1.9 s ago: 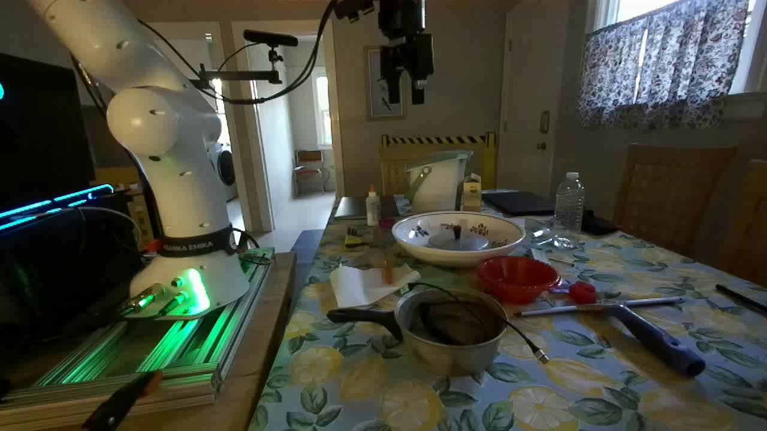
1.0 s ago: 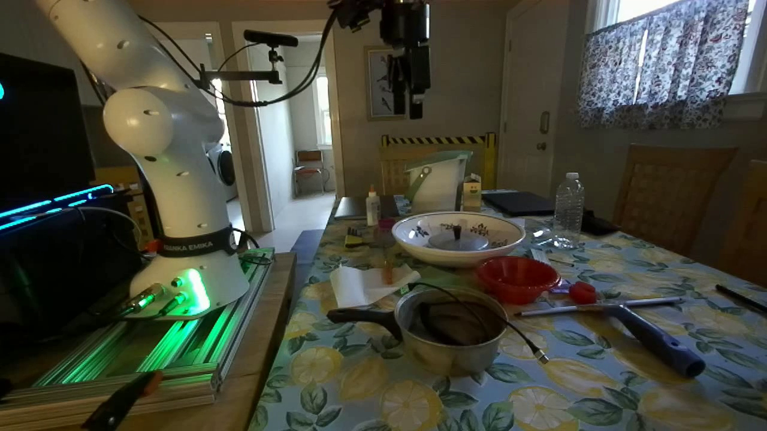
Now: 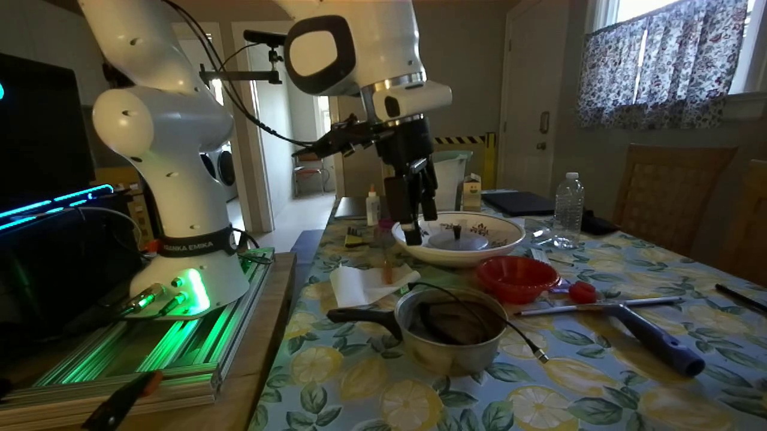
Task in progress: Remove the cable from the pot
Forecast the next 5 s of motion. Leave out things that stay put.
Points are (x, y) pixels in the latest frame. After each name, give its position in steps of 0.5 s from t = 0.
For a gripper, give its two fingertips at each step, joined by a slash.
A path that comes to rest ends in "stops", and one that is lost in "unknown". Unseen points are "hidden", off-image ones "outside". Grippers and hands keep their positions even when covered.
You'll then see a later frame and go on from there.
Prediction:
black coiled cable: (463, 321) (463, 321) (463, 321) (463, 321) (463, 321) (463, 321) (463, 322) (465, 322) (468, 320) (478, 304) (502, 263)
gripper: (415, 243)/(431, 221) (417, 243)/(432, 221) (425, 270)/(446, 242) (428, 288)/(448, 257) (438, 308)/(456, 274) (443, 324)/(458, 293) (449, 331)/(458, 311) (462, 324)/(464, 319) (473, 318)/(473, 316) (470, 299)/(470, 297) (499, 259)/(499, 257)

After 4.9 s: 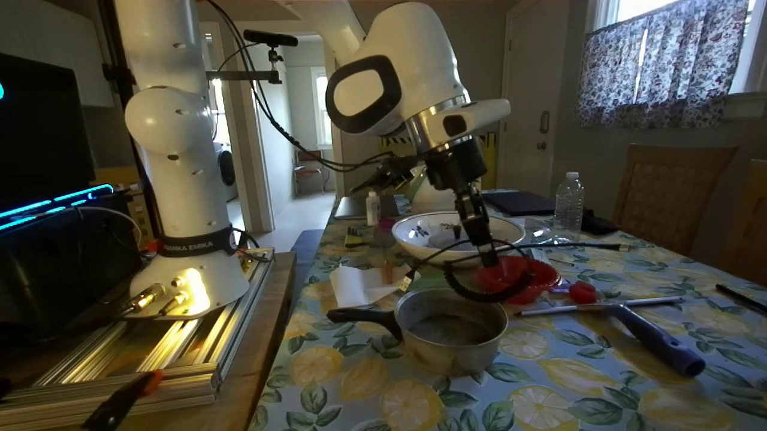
black coiled cable: (495, 271) (545, 213) (551, 194) (579, 199) (651, 199) (673, 206) (664, 236) (649, 272) (650, 281) stops
gripper: (492, 265)/(492, 264) (542, 204)/(541, 204) (551, 183)/(549, 183) (573, 189)/(570, 190) (652, 193)/(649, 193) (673, 196)/(670, 197) (656, 217)/(653, 218) (644, 226)/(637, 228) (663, 211)/(628, 220) (636, 168)/(588, 180) (583, 130)/(545, 132)

